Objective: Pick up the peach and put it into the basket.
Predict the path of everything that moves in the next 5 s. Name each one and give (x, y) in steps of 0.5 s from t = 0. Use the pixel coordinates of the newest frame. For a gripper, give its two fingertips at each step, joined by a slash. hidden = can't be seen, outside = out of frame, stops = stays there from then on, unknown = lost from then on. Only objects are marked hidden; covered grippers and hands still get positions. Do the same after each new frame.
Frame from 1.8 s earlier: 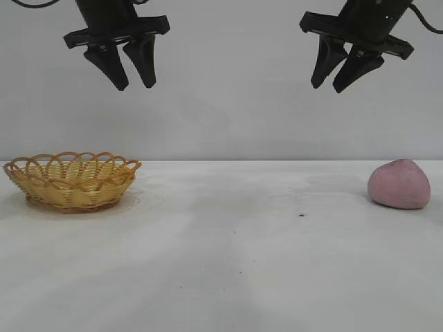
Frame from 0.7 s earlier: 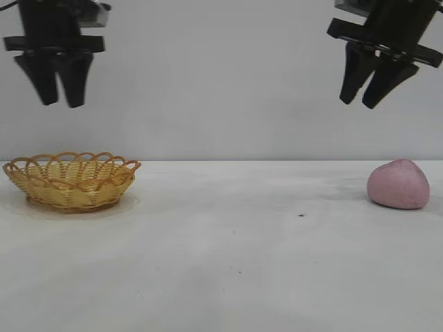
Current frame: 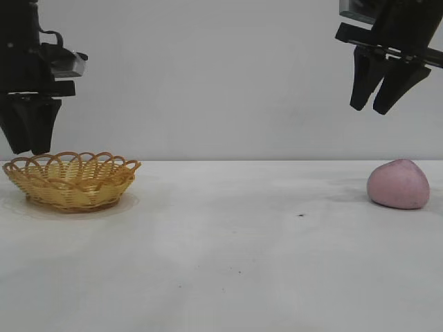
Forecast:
yellow wicker basket: (72, 182) (95, 179) (135, 178) (198, 178) (220, 180) (206, 182) stops
left gripper: (20, 153)/(41, 154) (41, 165)/(57, 164) (78, 176)/(89, 172) (137, 185)/(145, 174) (155, 192)/(162, 178) (121, 190)/(146, 177) (61, 150)/(101, 144) outside outside outside outside
right gripper: (357, 109)/(381, 113) (358, 109)/(381, 113) (357, 109)/(381, 113) (356, 109)/(380, 113) (355, 108)/(379, 112) (354, 108)/(378, 112) (353, 107)/(377, 112) (353, 107)/(376, 112) (350, 106)/(374, 111) (348, 106)/(372, 111) (355, 109)/(379, 114)

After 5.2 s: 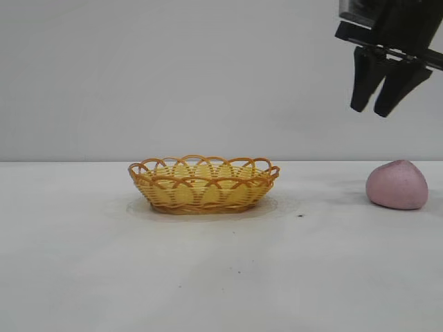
pink peach: (398, 185) (398, 185) (333, 152) (222, 123) (220, 168) (221, 172) stops
right gripper: (358, 111)/(382, 116) (390, 149)/(415, 152) (336, 133)/(345, 133) (232, 108)/(239, 108) (214, 148)/(229, 149) (201, 136)/(229, 140) outside outside outside outside outside

